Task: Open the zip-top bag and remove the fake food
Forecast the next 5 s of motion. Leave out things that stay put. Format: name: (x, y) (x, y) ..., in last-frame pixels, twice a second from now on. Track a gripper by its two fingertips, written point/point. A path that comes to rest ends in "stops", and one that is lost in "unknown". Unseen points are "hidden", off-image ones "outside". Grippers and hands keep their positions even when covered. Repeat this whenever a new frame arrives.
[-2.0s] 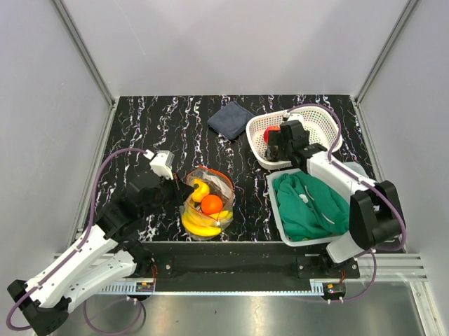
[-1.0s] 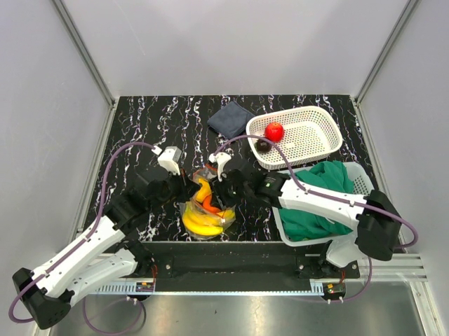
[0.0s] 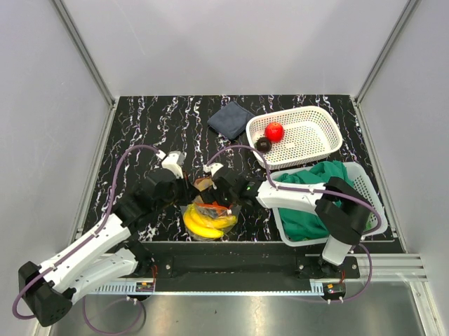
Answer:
orange fruit: (217, 202) (220, 200) (220, 178) (266, 152) (292, 145) (306, 147) (316, 146) (320, 146) stops
robot's left gripper: (199, 191)/(199, 191) (201, 190)/(201, 190) (200, 189)/(200, 189) (199, 188)/(199, 188) (202, 183)/(202, 183) (202, 183)/(202, 183) (202, 183)/(202, 183) (201, 183)/(201, 183) (198, 185)/(198, 185) (193, 187)/(193, 187) (190, 187)/(190, 187)
robot's right gripper: (209, 213)/(225, 202) (211, 206)/(225, 196) (212, 184)/(228, 175) (264, 135)/(282, 134) (281, 140)/(301, 141) (262, 142)/(284, 139) (225, 177)/(237, 170) (211, 195)/(216, 191) (202, 204)/(214, 194) (195, 202)/(211, 188) (193, 198)/(205, 187)

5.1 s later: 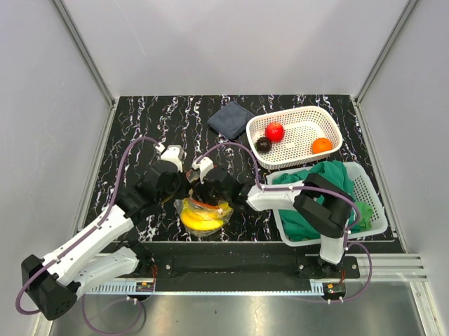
yellow bell pepper: (200, 193) (199, 190) (213, 177) (257, 141) (285, 146) hidden (283, 148) stops
robot's right gripper: (194, 196)/(203, 188) (196, 200)/(207, 190) (207, 194)/(219, 182) (258, 137)/(274, 135) (276, 145)/(297, 147) (240, 155)/(257, 149) (206, 196)/(211, 191) (196, 208)/(200, 204) (191, 219)/(201, 211) (197, 228)/(204, 221) (203, 225)/(207, 220)

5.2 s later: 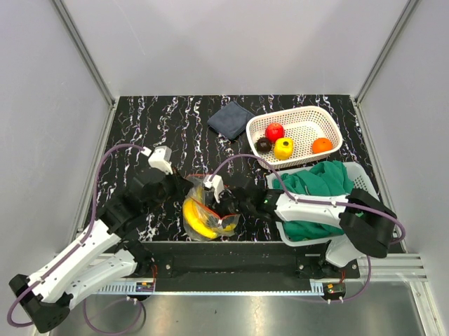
clear zip-top bag with orange zipper: (210, 207) (213, 208) (216, 209) (218, 208) (219, 203) (224, 194) (219, 192) (205, 190) (204, 189) (206, 183) (209, 177)
yellow banana bunch: (206, 218) (208, 217) (211, 216) (213, 214) (214, 208) (218, 199) (218, 196) (219, 196) (224, 201) stops
robot's left gripper: (190, 183)/(191, 183) (172, 185)/(194, 181) (171, 190)/(192, 184) (171, 183)/(191, 181) (178, 195)/(198, 190) (188, 206)/(202, 202) (196, 200)/(196, 200) (169, 195)/(169, 195) (161, 195)/(162, 195) (177, 190)/(194, 189) (196, 190)/(209, 192)
robot's right gripper: (207, 224)/(209, 218) (213, 224)/(215, 217) (214, 222)/(216, 215) (215, 225)/(217, 218) (214, 216)/(217, 211) (215, 202)/(219, 199) (217, 200)/(222, 197) (218, 202)/(222, 198) (223, 208)/(227, 205) (222, 204)/(226, 201) (221, 203)/(226, 200)

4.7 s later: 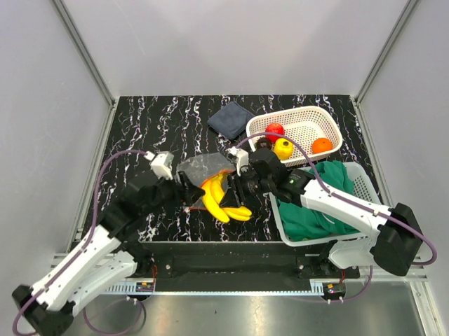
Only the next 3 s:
clear zip-top bag with orange zipper: (206, 179) (210, 177) (211, 176) (203, 176) (184, 172) (184, 177) (189, 178)
yellow banana bunch: (223, 200) (224, 198) (224, 197) (230, 192) (258, 158) (293, 138) (296, 140)
robot's left gripper: (189, 190)/(204, 191) (196, 189)/(207, 191) (186, 192)/(199, 193) (190, 186)/(190, 186) (164, 187)/(164, 187) (159, 189)/(181, 184) (172, 179)/(195, 177)
robot's right gripper: (221, 204)/(226, 201) (221, 203)/(226, 200) (222, 202)/(227, 198) (224, 200)/(228, 197) (251, 162)/(258, 161) (296, 132)/(302, 133) (289, 133)/(310, 137)

